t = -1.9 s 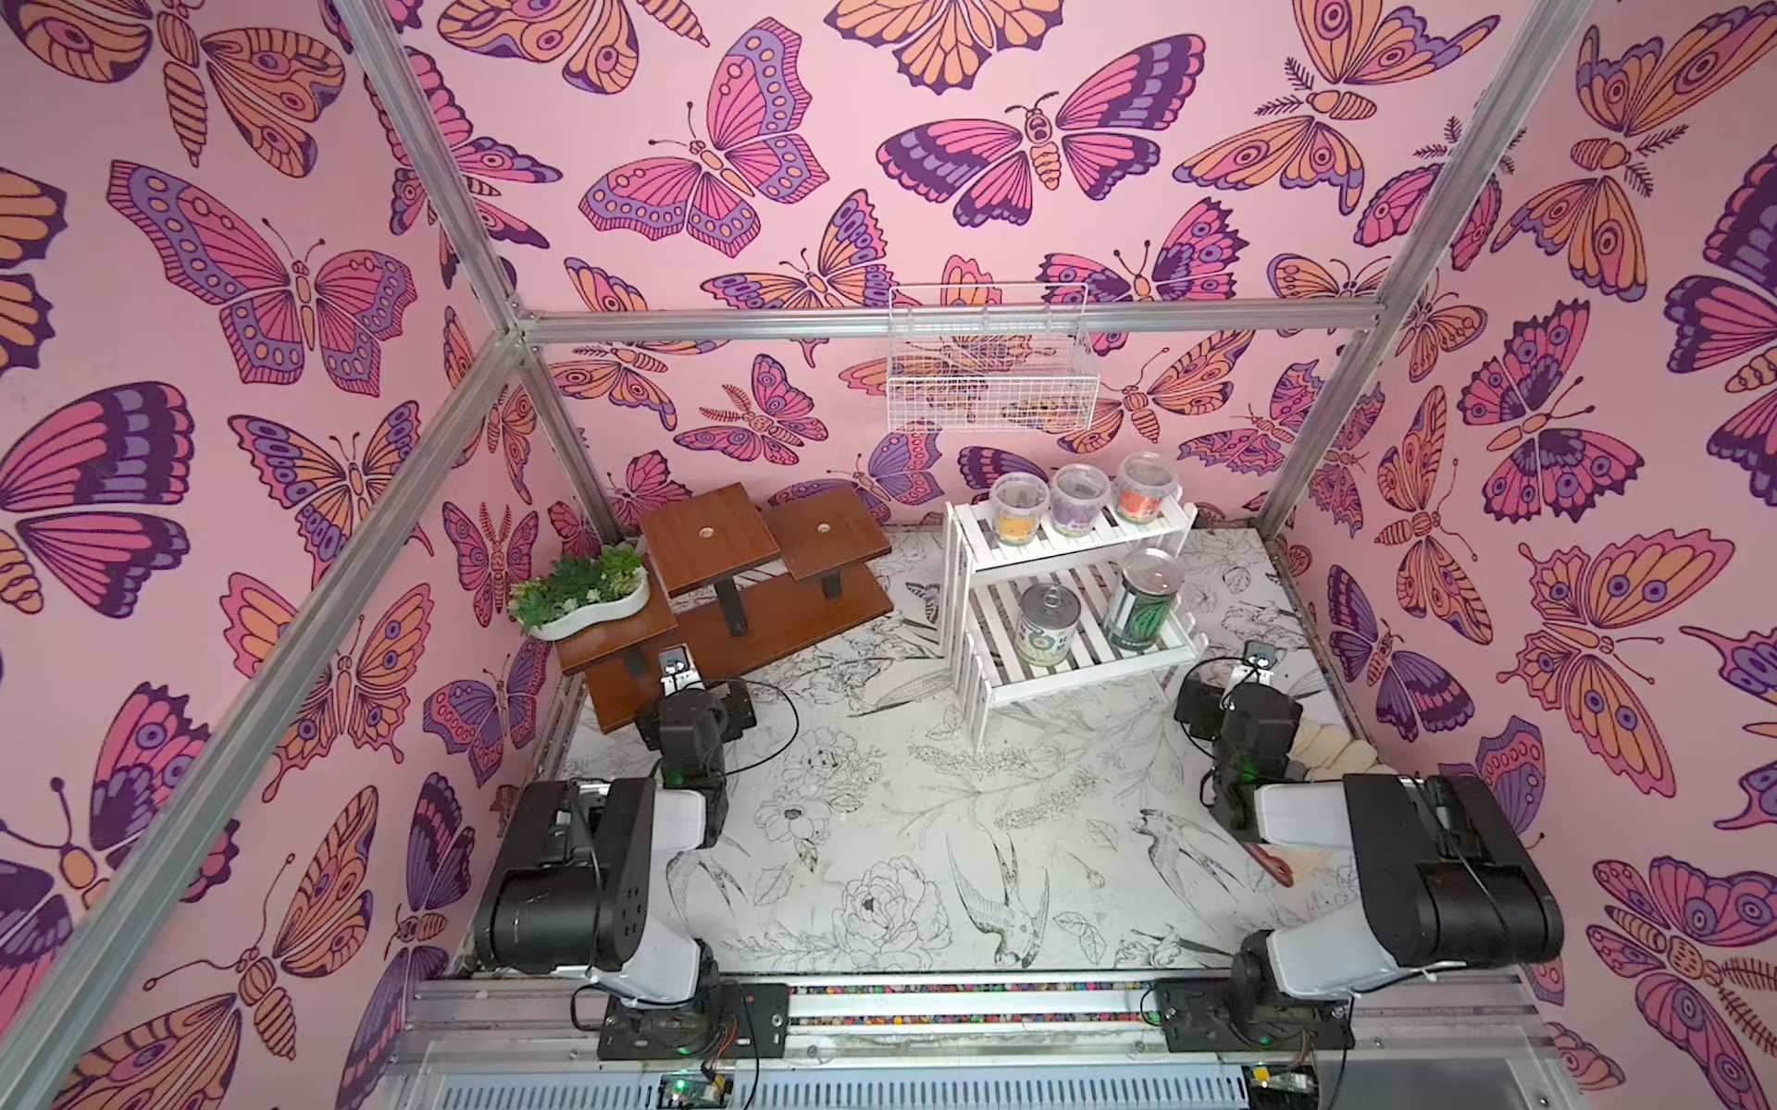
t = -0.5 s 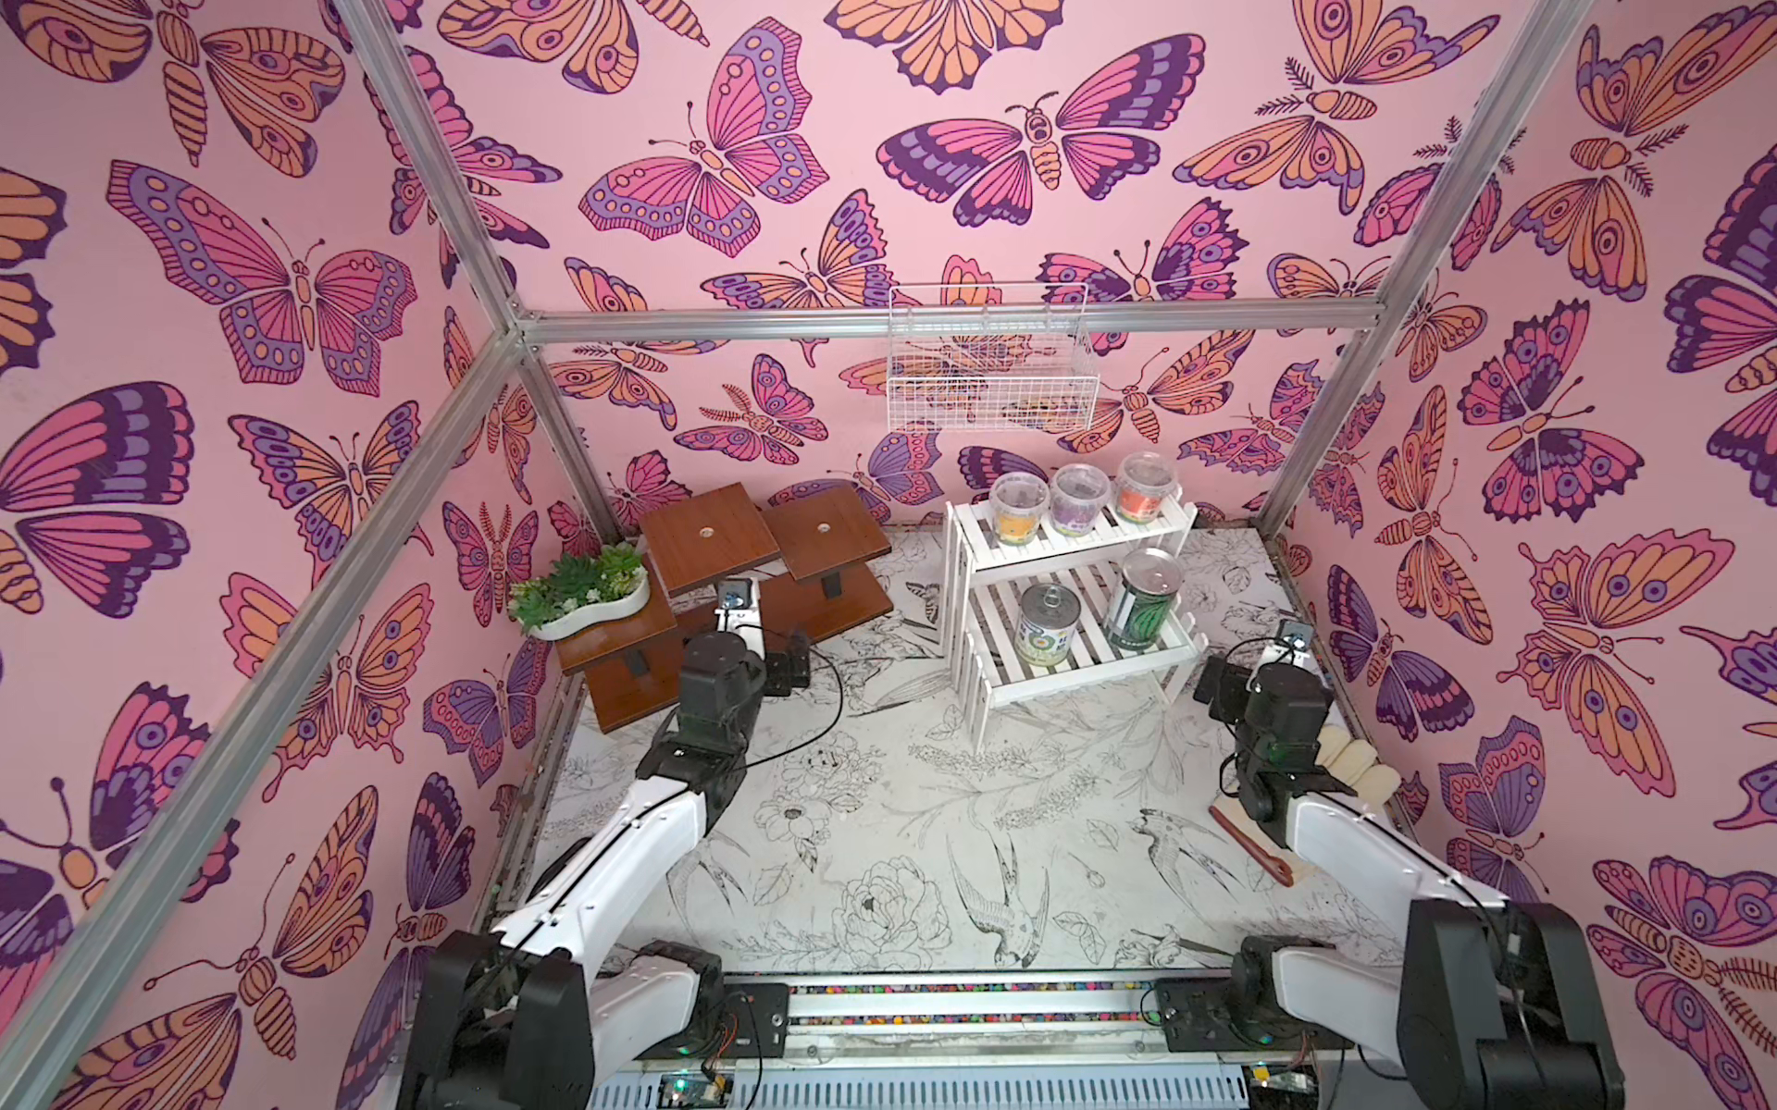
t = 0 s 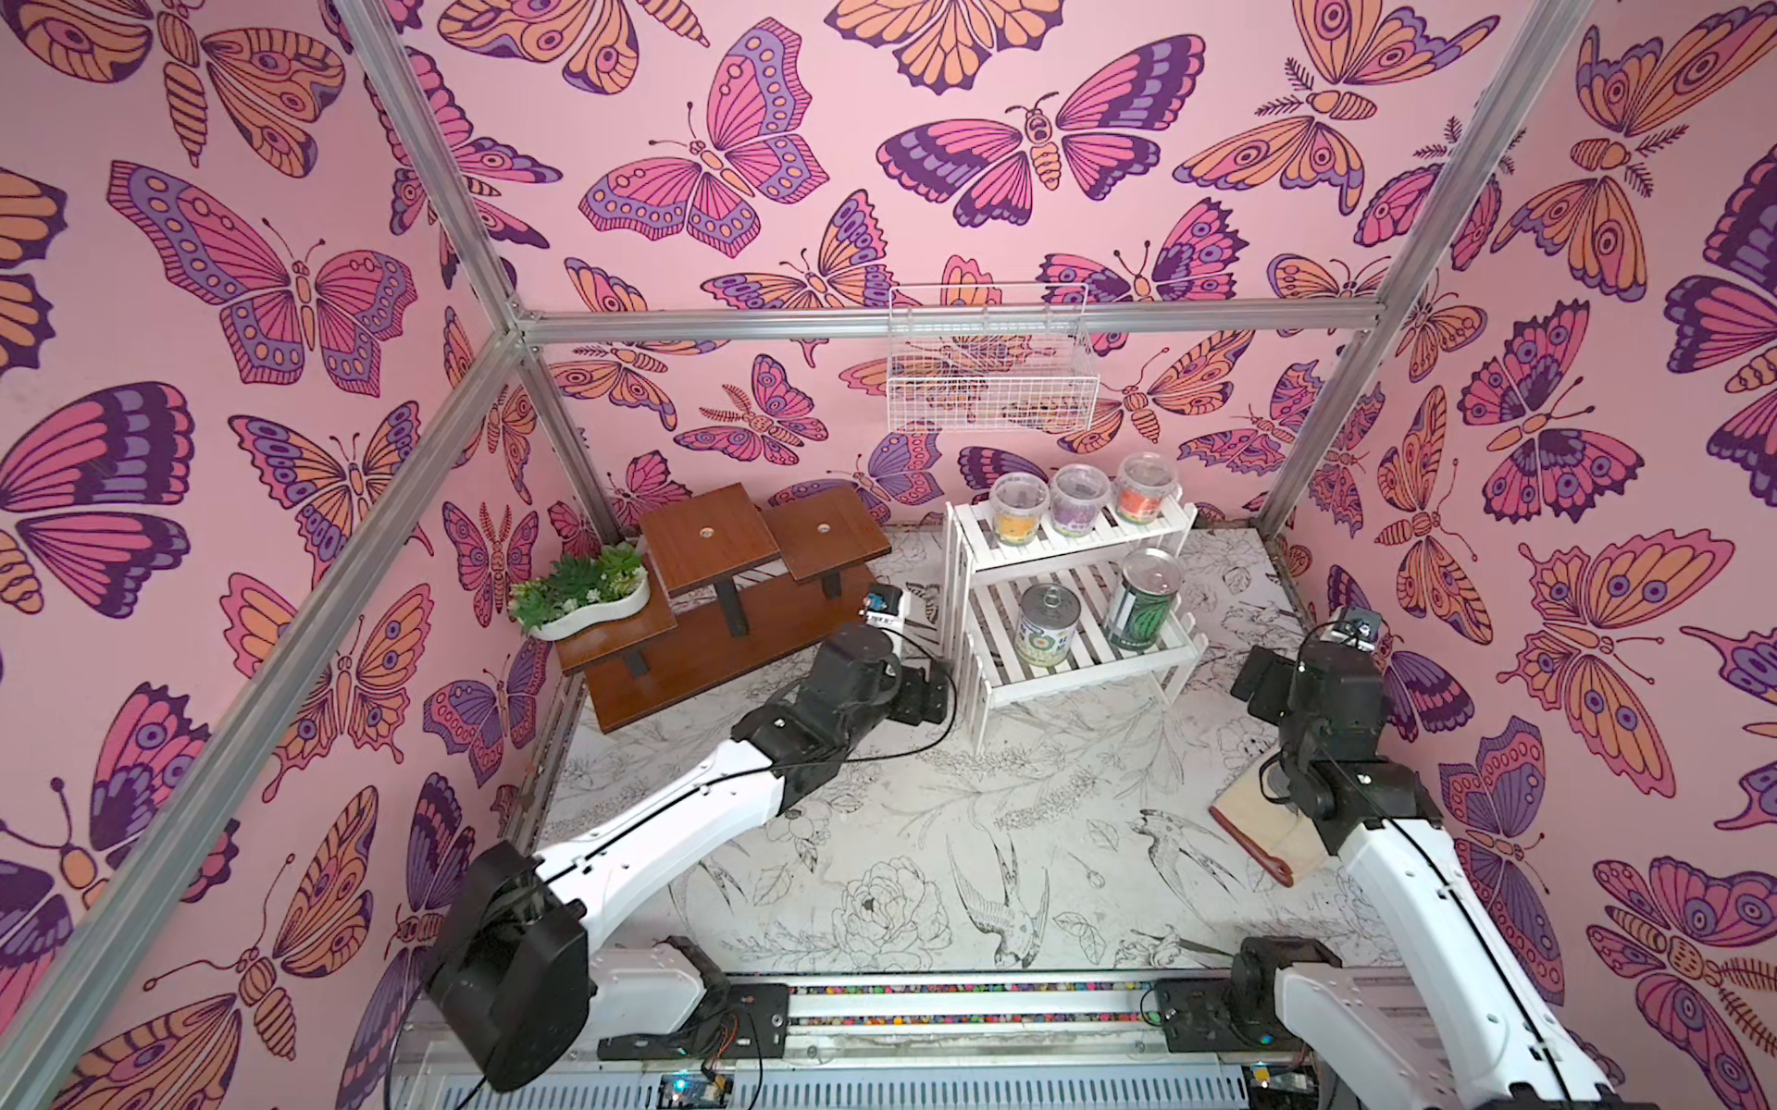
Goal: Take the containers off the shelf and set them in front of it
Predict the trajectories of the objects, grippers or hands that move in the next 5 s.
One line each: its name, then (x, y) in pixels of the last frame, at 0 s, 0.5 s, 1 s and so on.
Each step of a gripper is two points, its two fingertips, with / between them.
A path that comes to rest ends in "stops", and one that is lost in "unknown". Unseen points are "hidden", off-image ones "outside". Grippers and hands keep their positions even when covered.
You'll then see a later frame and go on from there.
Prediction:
white slatted shelf: (1069, 605) (1069, 605) (1069, 605) (1062, 603) (1056, 602) (1051, 602) (1046, 602) (1044, 602) (1028, 611) (1002, 622) (995, 632)
clear tub with yellow contents: (1016, 505) (1016, 505) (1016, 505) (1009, 503) (1003, 502) (996, 502) (991, 502) (989, 502) (971, 511) (940, 524) (931, 533)
clear tub with purple contents: (1077, 497) (1077, 497) (1077, 497) (1070, 497) (1065, 499) (1059, 502) (1055, 505) (1053, 505) (1035, 512) (1006, 524) (998, 533)
clear tub with red contents: (1144, 486) (1144, 486) (1144, 486) (1139, 488) (1135, 494) (1131, 500) (1127, 505) (1127, 505) (1107, 512) (1080, 522) (1073, 532)
can with pale label: (1047, 624) (1047, 624) (1047, 624) (1038, 620) (1027, 621) (1016, 623) (1008, 624) (1005, 624) (990, 633) (964, 647) (954, 657)
can with green label: (1141, 599) (1141, 599) (1141, 599) (1134, 602) (1126, 607) (1117, 614) (1110, 619) (1108, 619) (1092, 628) (1066, 639) (1059, 648)
robot's left gripper: (884, 650)/(952, 665) (952, 670)/(1020, 684) (943, 665)/(1002, 672) (940, 668)/(991, 672) (913, 667)/(961, 669) (902, 665)/(949, 666) (907, 664)/(941, 664) (929, 664)/(940, 664) (915, 674)/(925, 673) (879, 691)/(889, 690) (872, 702)/(882, 701)
robot's right gripper: (1263, 655)/(1348, 689) (1264, 671)/(1351, 705) (1256, 671)/(1342, 703) (1234, 659)/(1317, 684) (1190, 656)/(1267, 674) (1166, 667)/(1227, 680) (1154, 670)/(1188, 678) (1154, 670)/(1162, 672) (1143, 676)/(1151, 677) (1111, 690)/(1119, 690) (1109, 703)/(1117, 704)

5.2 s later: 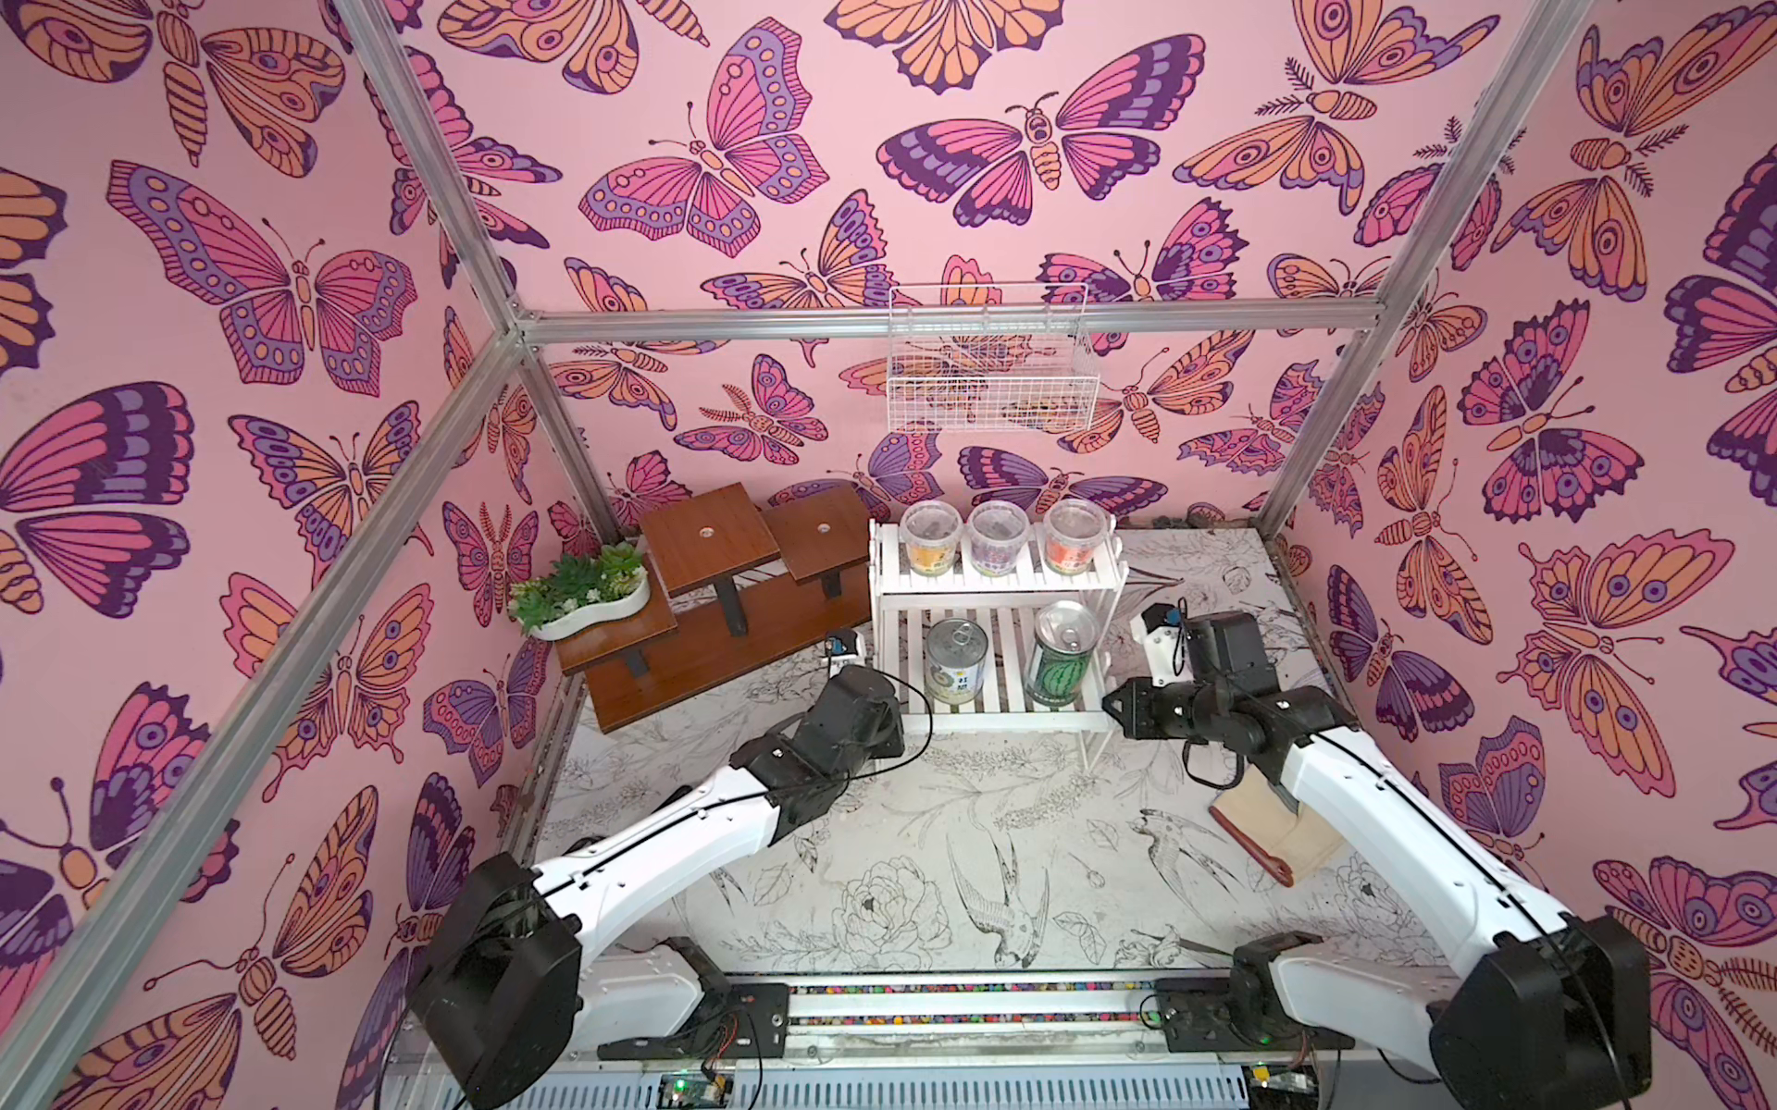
clear tub with red contents: (1072, 536) (1070, 538) (1069, 541) (1069, 541) (1069, 541) (1071, 540) (1072, 538) (1074, 536) (1091, 541) (1112, 602) (1098, 702)
robot's left gripper: (870, 703)/(882, 702) (851, 707)/(883, 705) (808, 710)/(880, 707) (789, 690)/(867, 694) (770, 690)/(844, 689) (774, 688)/(844, 686) (769, 687)/(839, 683) (766, 687)/(836, 682) (770, 689)/(839, 685) stops
robot's right gripper: (1108, 705)/(1116, 705) (1105, 708)/(1121, 708) (1104, 705)/(1151, 708) (1127, 643)/(1197, 638) (1079, 583)/(1145, 557) (1055, 551)/(1120, 523) (1041, 533)/(1105, 507) (1046, 528)/(1087, 512) (1051, 530)/(1093, 514) (1077, 588)/(1123, 567) (1061, 713)/(1104, 688)

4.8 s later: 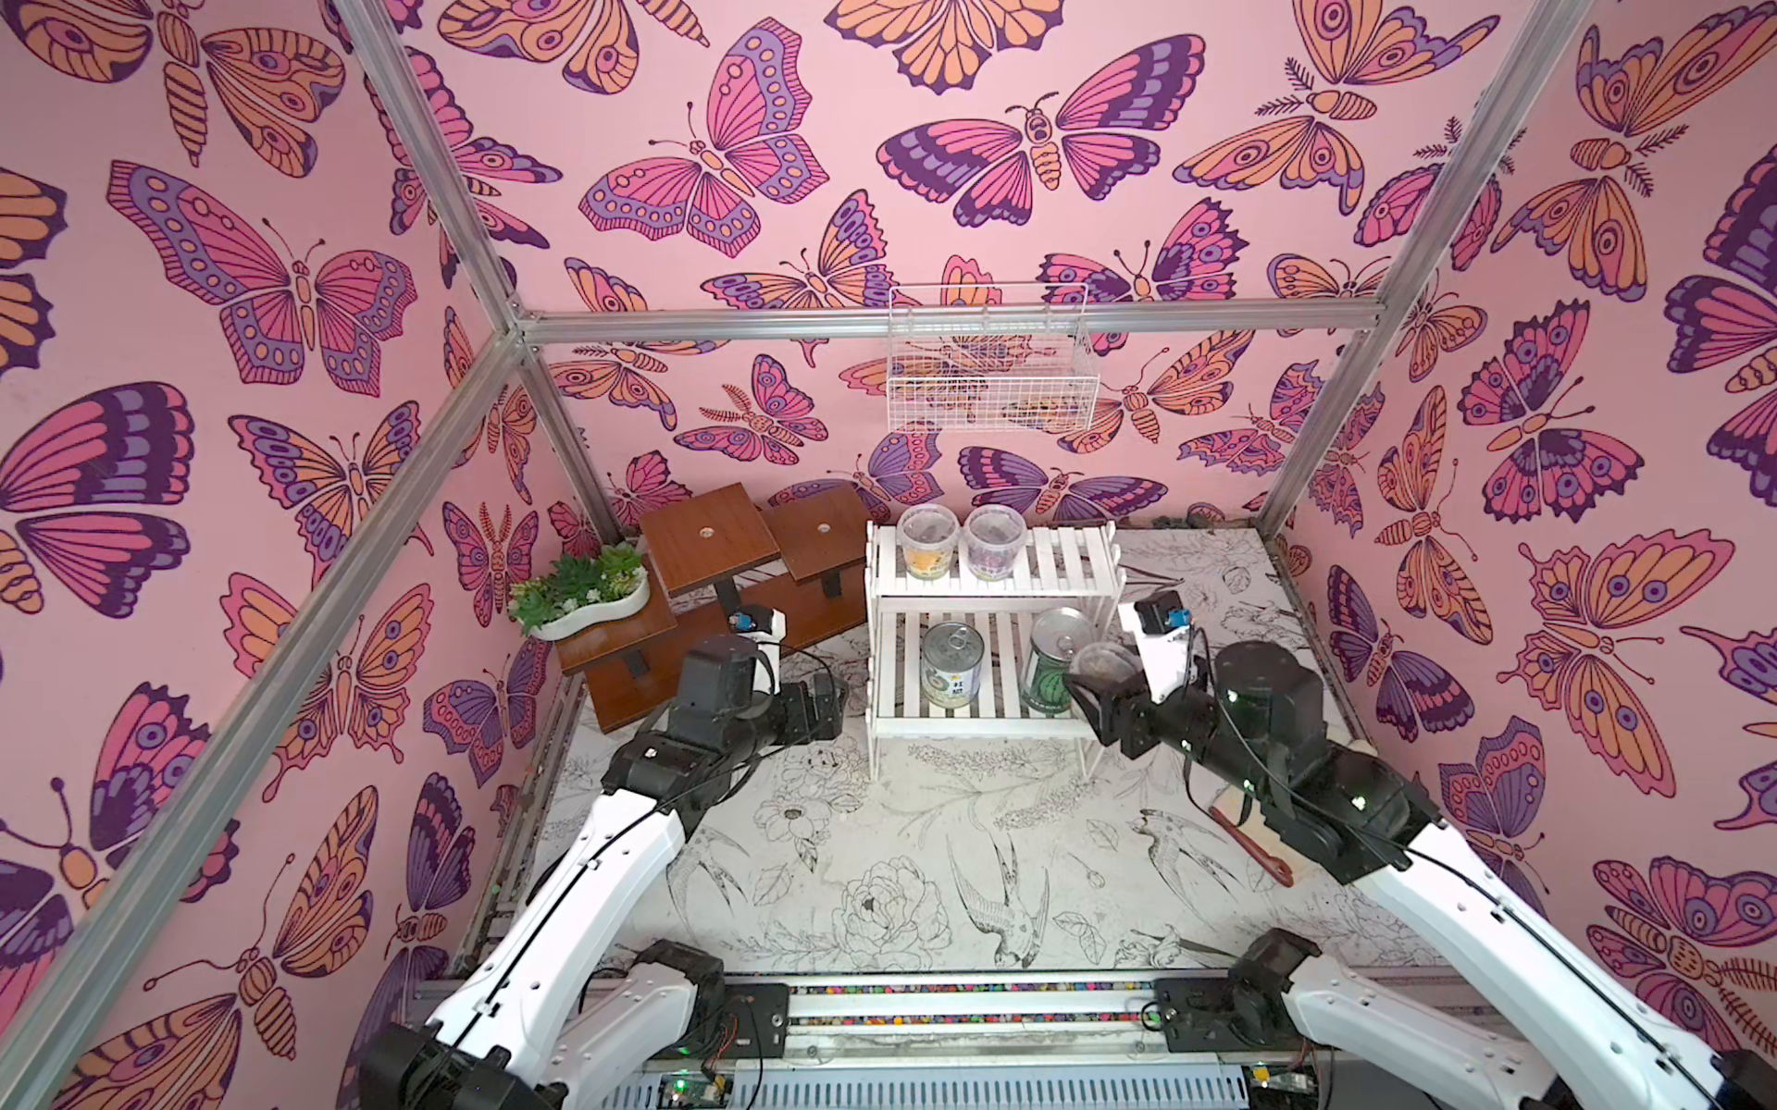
clear tub with red contents: (1105, 680) (1086, 735) (1067, 791) (1058, 802) stops
robot's left gripper: (778, 692)/(847, 688) (784, 694)/(851, 691) (784, 694)/(851, 691) (784, 694)/(852, 691) (784, 694)/(852, 691) (784, 694)/(852, 691) (787, 693)/(855, 693) (786, 692)/(855, 694) (806, 682)/(871, 695) stops
robot's right gripper: (1066, 676)/(1110, 651) (1042, 757)/(1082, 730) (1032, 798)/(1070, 772) (1026, 801)/(1065, 778) (1020, 800)/(1059, 780) (1017, 796)/(1068, 773) (1031, 790)/(1088, 764) (1040, 765)/(1101, 729) (1021, 654)/(1085, 608) (1001, 592)/(1050, 553) (976, 558)/(1024, 519)

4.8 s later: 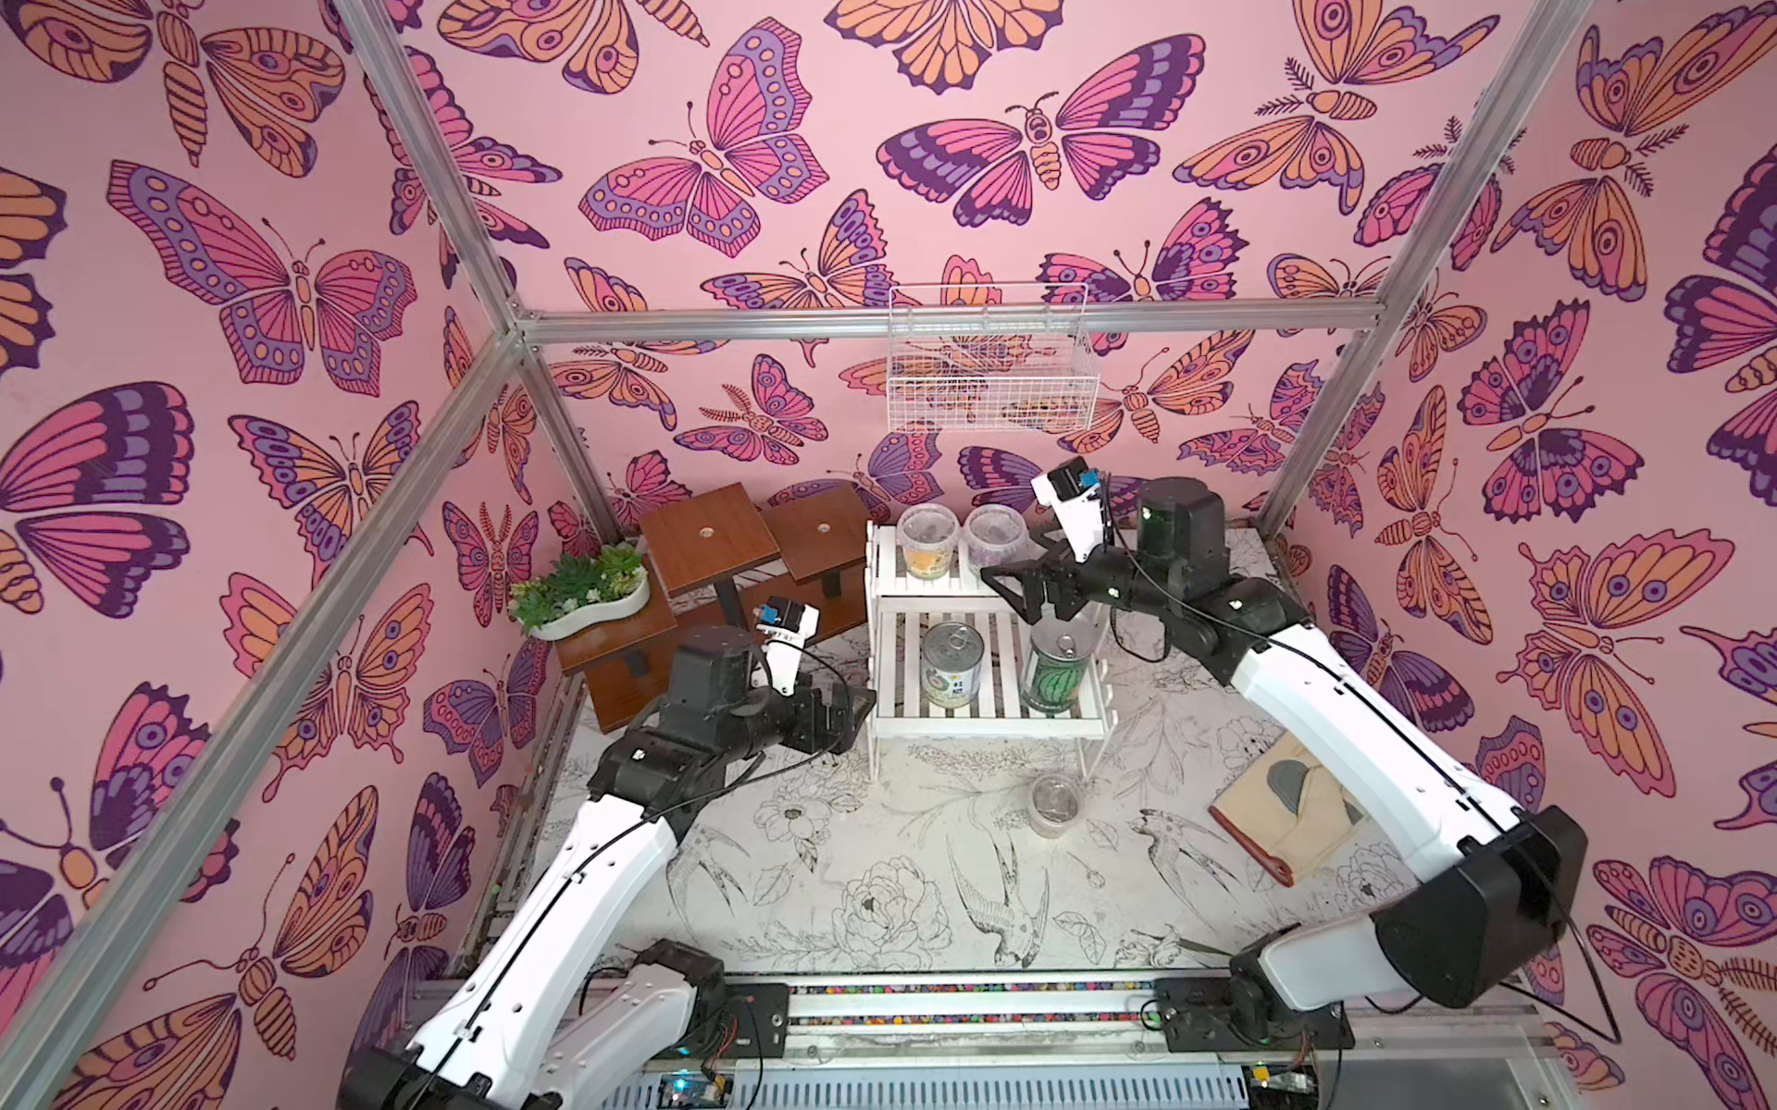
clear tub with purple contents: (994, 541) (994, 541) (994, 541) (1014, 535) (1028, 550) (1019, 650) (1009, 751) (994, 794) (975, 799) stops
robot's right gripper: (982, 574)/(1030, 535) (965, 552)/(1012, 514) (962, 551)/(1001, 519) (966, 543)/(998, 518) (1006, 547)/(1040, 515) (1007, 685)/(1037, 644) (987, 793)/(1015, 751) (959, 818)/(989, 779) (948, 815)/(982, 779) stops

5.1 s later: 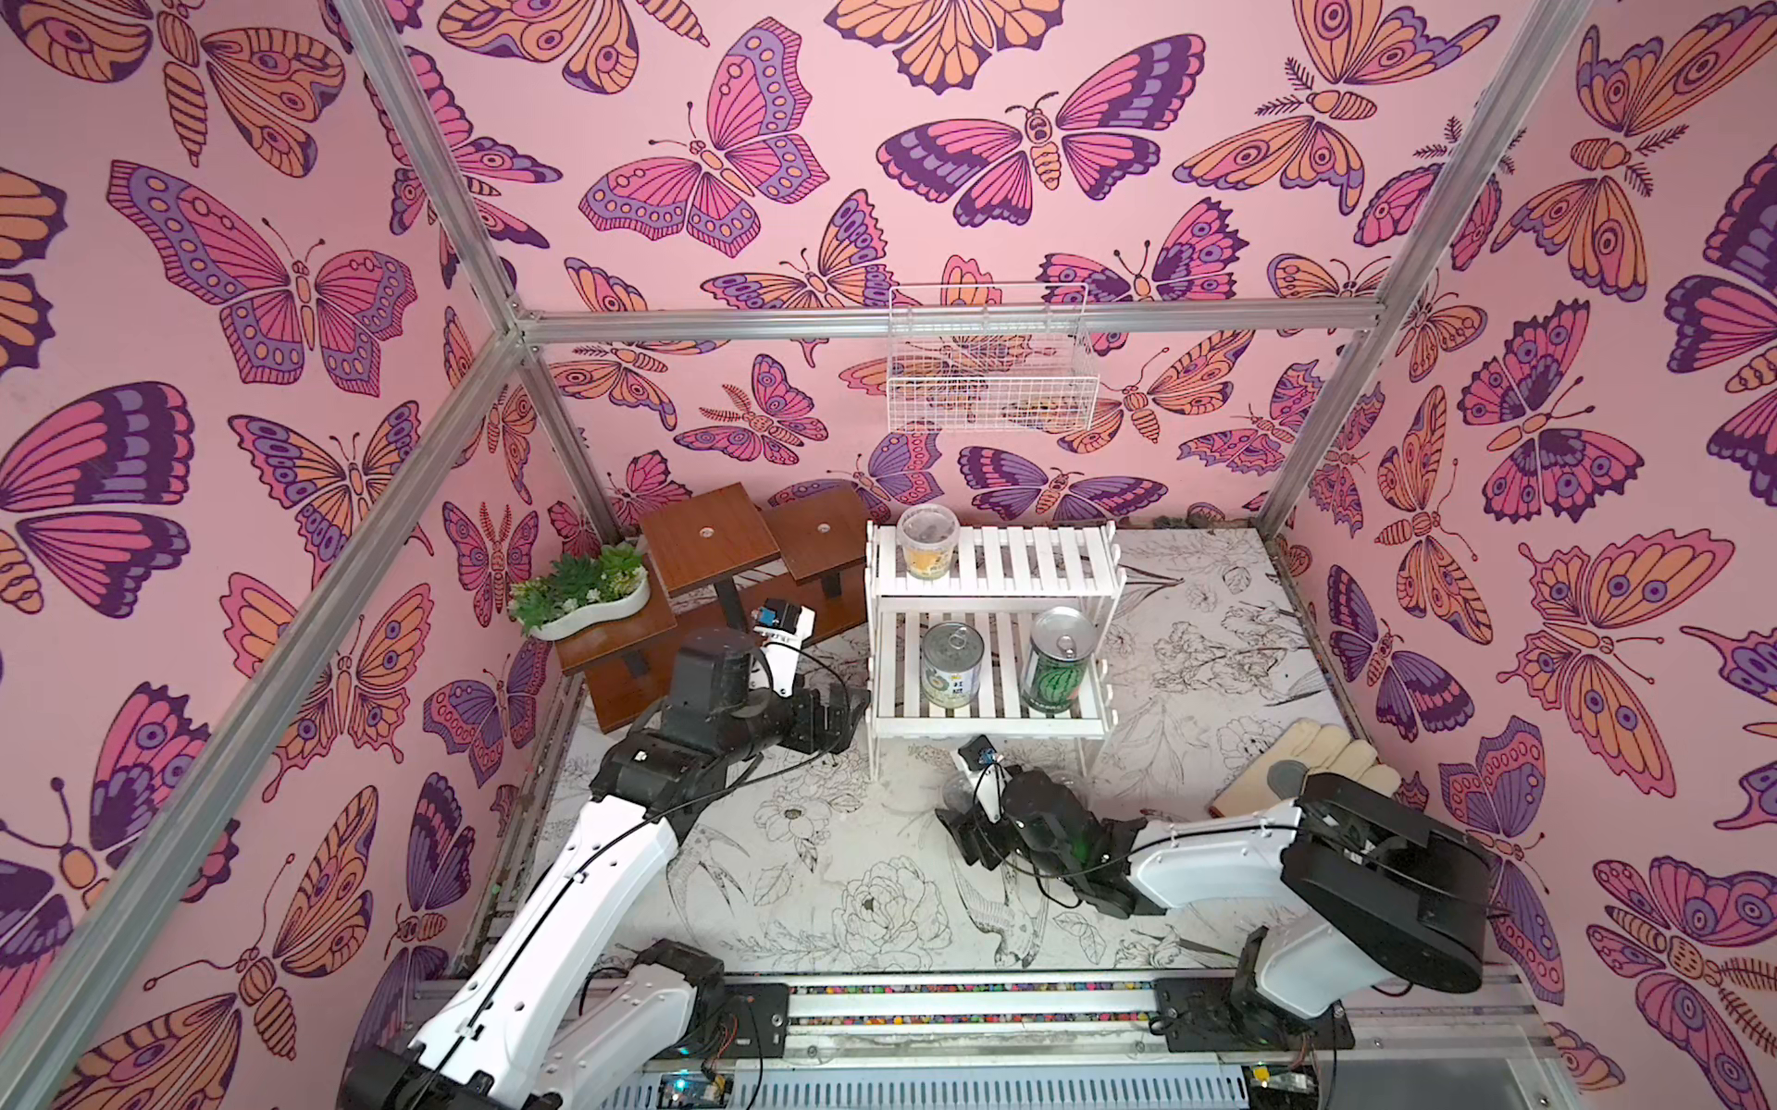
clear tub with yellow contents: (927, 541) (927, 541) (927, 541) (927, 541) (927, 541) (927, 541) (927, 541) (925, 537) (911, 597) (896, 672) (893, 741)
robot's left gripper: (804, 681)/(869, 697) (804, 680)/(869, 696) (819, 623)/(884, 645) (846, 575)/(908, 605) (878, 546)/(935, 585) (902, 527)/(957, 568) (914, 517)/(962, 554) (918, 518)/(959, 548) (896, 541)/(940, 576) (880, 655)/(926, 696) (884, 737)/(928, 776)
robot's right gripper: (938, 814)/(977, 779) (933, 808)/(978, 769) (932, 807)/(983, 763) (1010, 748)/(1068, 713) (1056, 704)/(1108, 683) (1064, 701)/(1113, 683) (1066, 698)/(1114, 681) (1071, 695)/(1117, 680) (1073, 693)/(1118, 679) (1076, 706)/(1120, 691) (1081, 715)/(1124, 700)

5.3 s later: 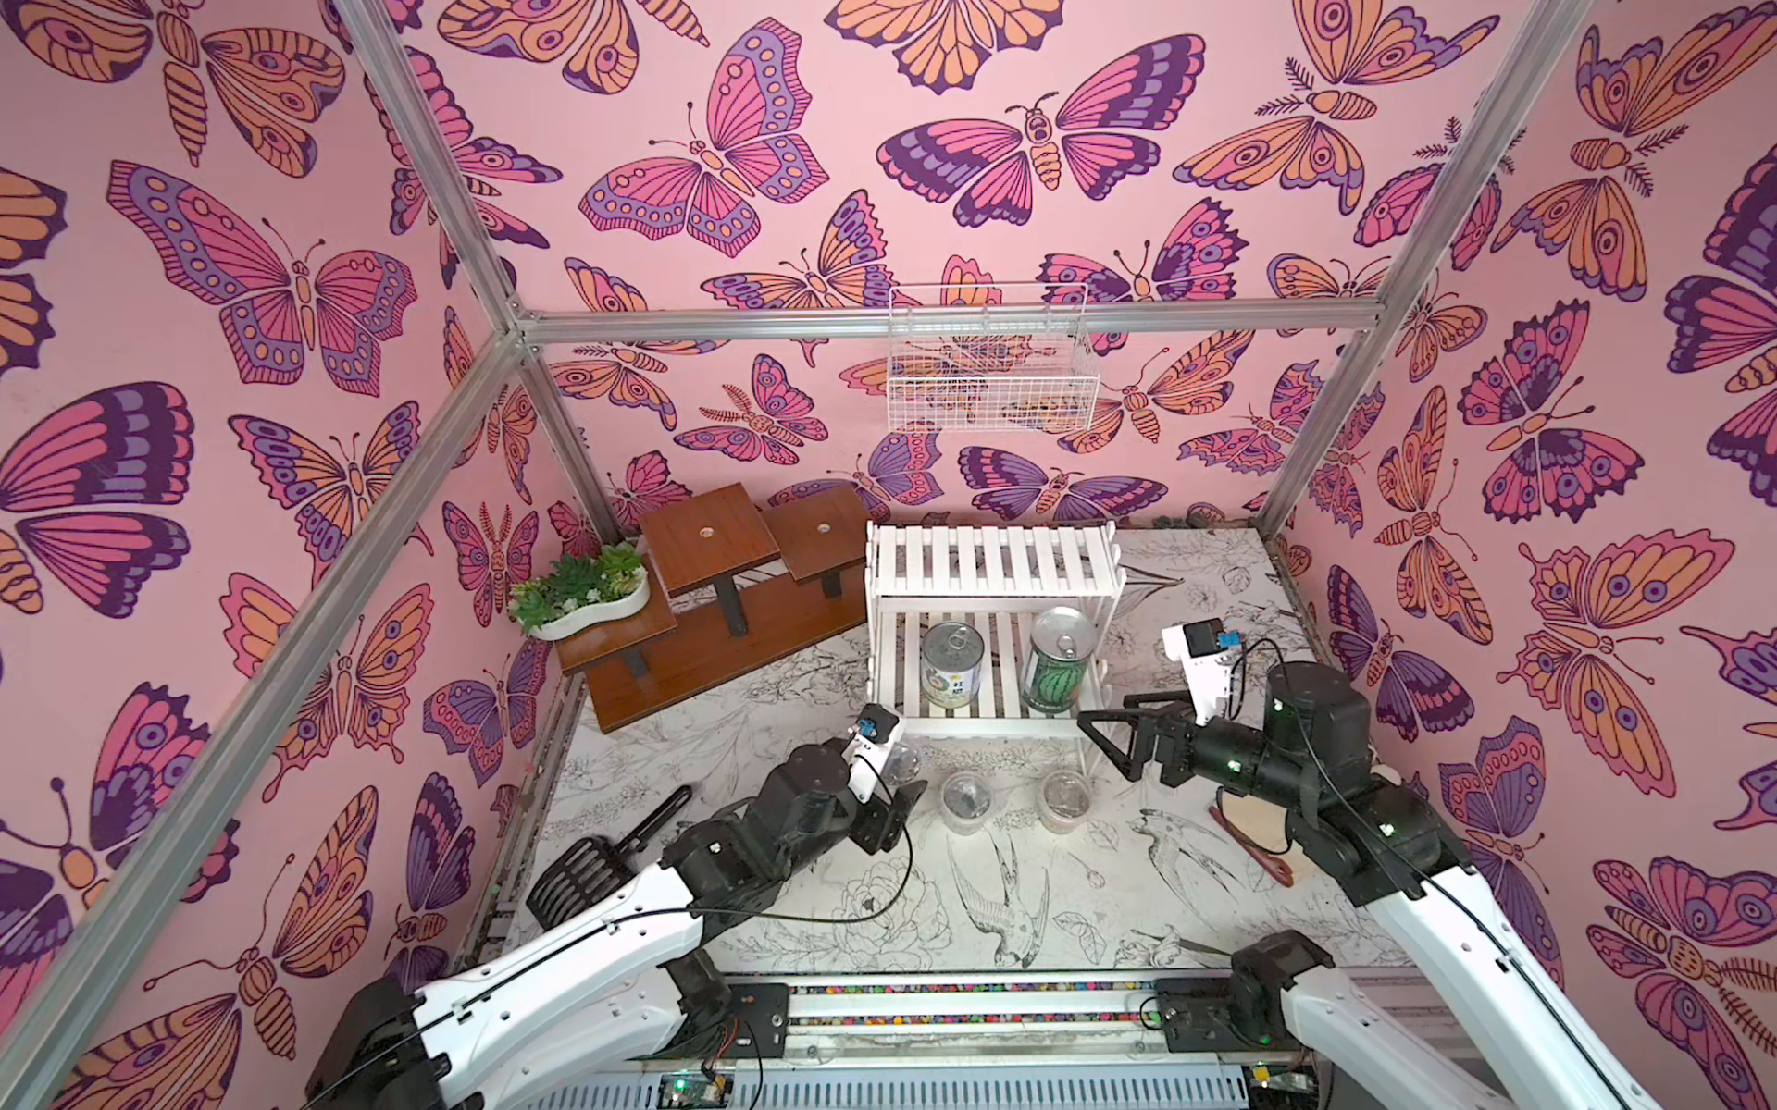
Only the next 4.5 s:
robot's left gripper: (878, 749)/(924, 783) (872, 768)/(917, 796) (865, 779)/(911, 804) (861, 781)/(912, 806) (854, 772)/(916, 802) (850, 744)/(918, 775) (841, 717)/(914, 749) (824, 707)/(896, 735) stops
robot's right gripper: (1080, 718)/(1124, 702) (1080, 718)/(1124, 703) (1080, 718)/(1124, 703) (1080, 718)/(1124, 703) (1077, 715)/(1124, 701) (1056, 710)/(1112, 690) (1042, 690)/(1107, 665) (1018, 666)/(1085, 638) stops

